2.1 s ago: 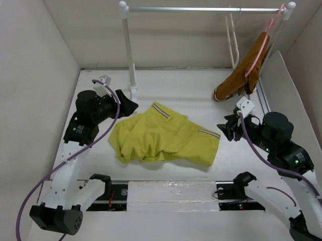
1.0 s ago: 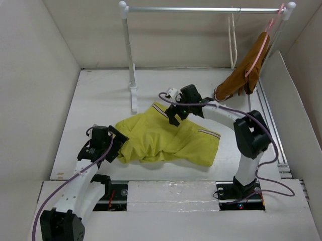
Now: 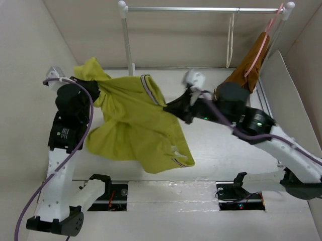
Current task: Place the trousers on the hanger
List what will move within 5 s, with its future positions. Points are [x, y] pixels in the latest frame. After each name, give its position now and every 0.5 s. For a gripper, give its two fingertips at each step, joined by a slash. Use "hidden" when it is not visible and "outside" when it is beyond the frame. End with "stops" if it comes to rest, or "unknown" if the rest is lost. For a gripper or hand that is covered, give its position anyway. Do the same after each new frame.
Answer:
yellow-green trousers: [137, 122] [165, 132] [185, 141] [185, 142] [185, 141] [185, 140] [184, 142] [183, 141] stops
robot's left gripper: [92, 82]/[93, 80] [127, 92]/[145, 86] [97, 112]/[113, 101] [91, 123]/[99, 108] [99, 106]/[99, 105] [98, 76]/[99, 75] [98, 126]/[98, 125] [106, 131]/[111, 122] [87, 128]/[91, 114] [92, 114]/[95, 103] [108, 98]/[115, 86]
robot's right gripper: [164, 108]/[164, 108] [232, 120]/[232, 120] [248, 128]/[264, 132] [211, 138]/[218, 134] [193, 147]/[199, 142] [187, 143]/[193, 138] [189, 144]/[197, 137] [190, 136]/[197, 129] [189, 134]/[192, 130] [212, 128]/[221, 126] [263, 134]/[274, 142]

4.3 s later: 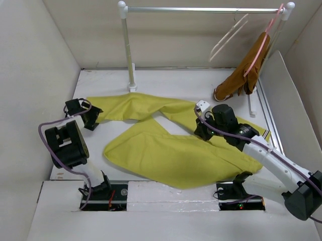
yellow-green trousers: [183, 140] [182, 139] [182, 139] [181, 137] [182, 135] [182, 135] [182, 135] [181, 136] [178, 137] [177, 137] [175, 136]
robot's left gripper: [97, 123]/[102, 112] [93, 110]/[96, 97] [123, 110]/[132, 101] [120, 124]/[132, 116] [114, 132]/[128, 124] [120, 137]/[133, 131] [137, 123]/[149, 123] [142, 130]/[143, 130] [102, 122]/[103, 120] [77, 116]/[78, 114] [62, 98]/[63, 97]
robot's right gripper: [195, 132]/[195, 132] [242, 127]/[254, 131] [262, 138]/[272, 146] [264, 132]/[264, 132] [264, 99]/[274, 105] [210, 127]/[215, 126] [195, 145]/[200, 142] [200, 145]/[206, 143] [210, 145]/[216, 144] [213, 144]/[221, 143] [232, 129]/[244, 131]

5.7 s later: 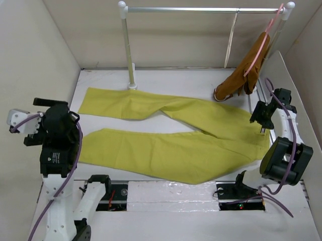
yellow-green trousers: [170, 137] [170, 137] [170, 137] [169, 136] [168, 132] [174, 129] [177, 132] [177, 133] [177, 129] stops
robot's left gripper: [44, 125]/[52, 100] [141, 117]/[152, 113] [168, 153]/[181, 156] [154, 147]/[164, 145] [135, 134]/[145, 128] [129, 128]/[141, 122] [148, 116]/[149, 116] [150, 124]/[155, 123] [146, 128]/[154, 127] [145, 122]/[154, 119] [141, 119]/[150, 116]
robot's right gripper: [251, 122]/[261, 126] [260, 129]/[273, 136] [252, 142]/[265, 150] [254, 149]/[254, 149] [255, 122]/[256, 122] [251, 114]/[263, 119] [257, 143]/[264, 148] [248, 142]/[255, 147] [257, 112]/[268, 117] [263, 150]/[271, 159] [259, 160]/[264, 166]

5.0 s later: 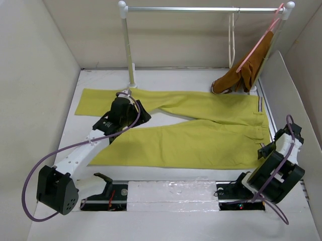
yellow-green trousers: [177, 129] [177, 129] [177, 129] [175, 128] [172, 128] [172, 127] [172, 127] [175, 122] [173, 124] stops
robot's left gripper: [141, 120]/[150, 116] [142, 119]/[150, 116] [135, 117]/[143, 114] [102, 123]/[108, 116] [78, 152]/[86, 135] [89, 148]/[94, 140] [95, 144]/[95, 143] [88, 114]/[89, 112] [83, 134]/[92, 120] [78, 140]/[81, 131] [78, 131]/[79, 130]
robot's right gripper: [260, 160]/[265, 166] [257, 162]/[260, 166] [259, 161]/[259, 161] [261, 145]/[261, 145] [243, 141]/[243, 141] [242, 142]/[242, 142] stops

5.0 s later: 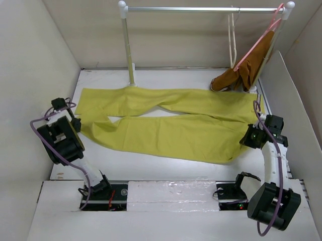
yellow-green trousers: [173, 124] [172, 124] [172, 119] [177, 109] [179, 109] [179, 110] [179, 110] [179, 110] [179, 111] [176, 116] [174, 132]
robot's left gripper: [78, 131]/[79, 130] [73, 133]/[73, 131] [61, 121]/[62, 120] [70, 95]/[71, 93] [78, 81]/[79, 80] [83, 95]/[88, 91] [80, 113]/[85, 107] [86, 121]/[91, 115] [88, 117]/[89, 116] [77, 121]/[77, 120] [73, 136]/[77, 130]
robot's right gripper: [240, 141]/[240, 141] [237, 138]/[237, 138] [250, 125]/[250, 125] [264, 109]/[264, 109] [261, 87]/[262, 88] [251, 95]/[257, 99] [249, 106]/[256, 110] [255, 123]/[263, 130] [254, 118]/[256, 119] [263, 120]/[263, 120] [259, 132]/[268, 140]

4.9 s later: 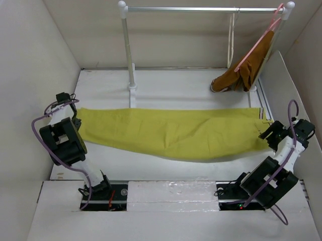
robot's left gripper: [74, 135]/[76, 132] [76, 116]/[81, 110] [78, 107]/[82, 103] [79, 110]/[82, 108] [82, 110]/[84, 108] [82, 109]/[83, 108] [73, 106]/[73, 105] [72, 115]/[72, 114] [70, 108]/[71, 107] [72, 107]/[73, 106] [73, 108]/[73, 108]
robot's right gripper: [260, 135]/[268, 143] [243, 120]/[243, 120] [214, 138]/[217, 137] [213, 137]/[216, 136] [210, 139]/[213, 138] [210, 139]/[213, 137] [216, 136]/[219, 135] [229, 126]/[235, 125] [254, 114]/[262, 117] [260, 122]/[270, 125] [261, 120]/[268, 123]

